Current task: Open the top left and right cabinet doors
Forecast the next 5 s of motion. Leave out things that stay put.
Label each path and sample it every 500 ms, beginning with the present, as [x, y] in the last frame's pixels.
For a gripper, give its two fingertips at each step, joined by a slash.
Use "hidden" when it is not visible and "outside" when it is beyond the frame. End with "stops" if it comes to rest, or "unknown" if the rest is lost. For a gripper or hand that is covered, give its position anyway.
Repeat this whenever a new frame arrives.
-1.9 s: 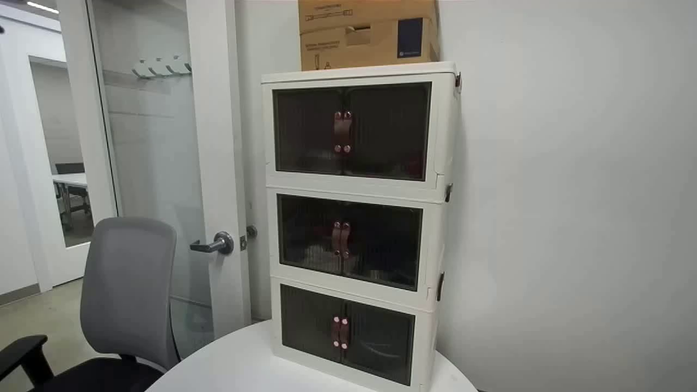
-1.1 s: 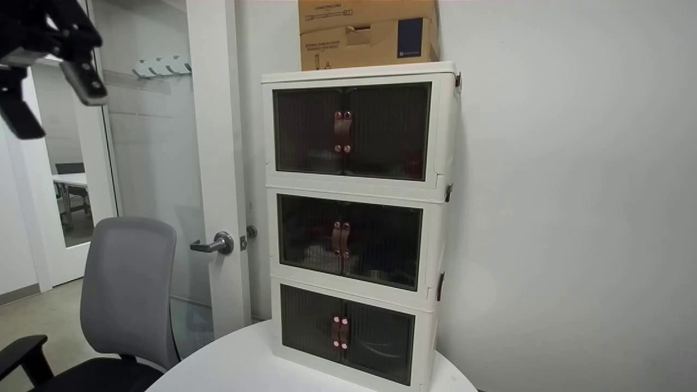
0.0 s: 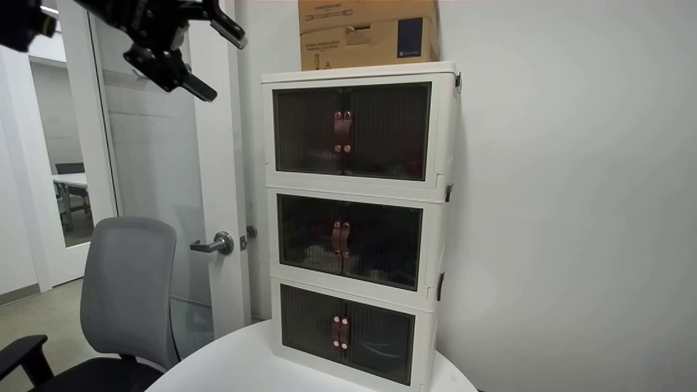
gripper: [248, 45]/[219, 95] [273, 96]/[243, 129] [272, 97]/[241, 130] [275, 104]/[249, 135] [302, 101]/[281, 129] [322, 102]/[303, 126] [344, 99]/[325, 121] [352, 112]/[334, 131] [346, 123]/[337, 132] [347, 129]/[345, 130] [345, 129]/[344, 130]

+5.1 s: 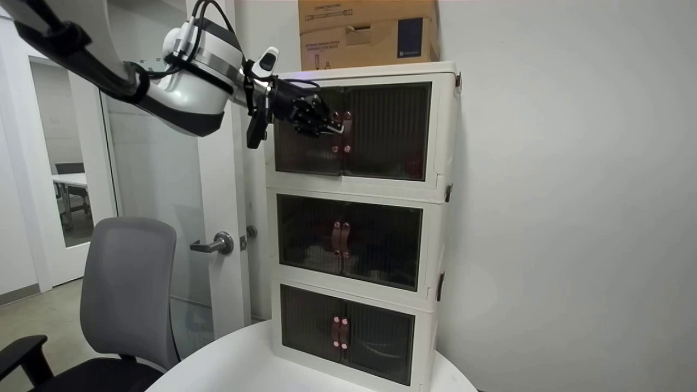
dark ribbed cabinet door with brown handle: [307, 131] [301, 130] [287, 129] [267, 128] [246, 128] stops
gripper: [343, 130]/[341, 131] [329, 129]/[327, 131] [304, 129]/[302, 131] [260, 128]/[260, 130] [221, 127]/[221, 129] [207, 146]/[212, 156] [192, 179]/[198, 195] [184, 170]/[177, 183] [185, 146]/[163, 152] [182, 129]/[147, 122] [213, 116]/[171, 103]

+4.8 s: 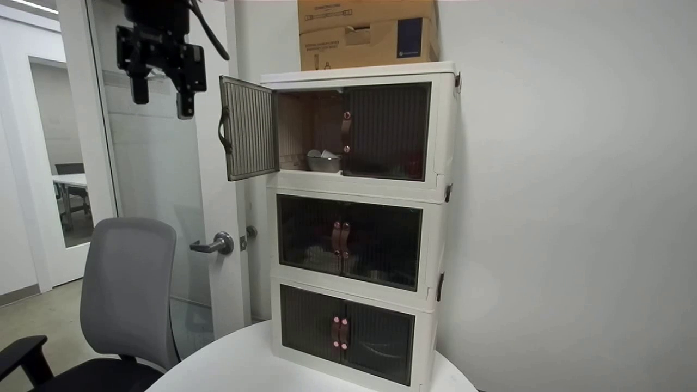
gripper: [188, 120]/[148, 107] [273, 108]/[229, 102] [361, 128]/[316, 131] [372, 129]/[333, 128] [355, 113]/[317, 107] [365, 126]/[327, 120] [362, 141]/[325, 135] [357, 142]/[321, 138] [356, 140]/[326, 139] [349, 135]/[331, 135] [347, 135]/[342, 135]

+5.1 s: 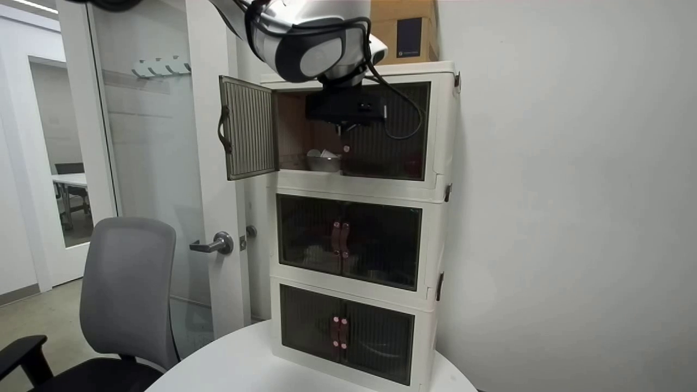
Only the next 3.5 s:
dark ribbed cabinet door with brown handle: [384, 132] [384, 132] [383, 131] [387, 131] [400, 130] [412, 130] stops
gripper: [347, 135]/[342, 135] [345, 134]/[343, 134] [342, 133]/[340, 133] [345, 133]/[340, 132] [388, 117]/[359, 113] [462, 68]/[409, 68] [493, 38]/[434, 46] [455, 12]/[402, 29]

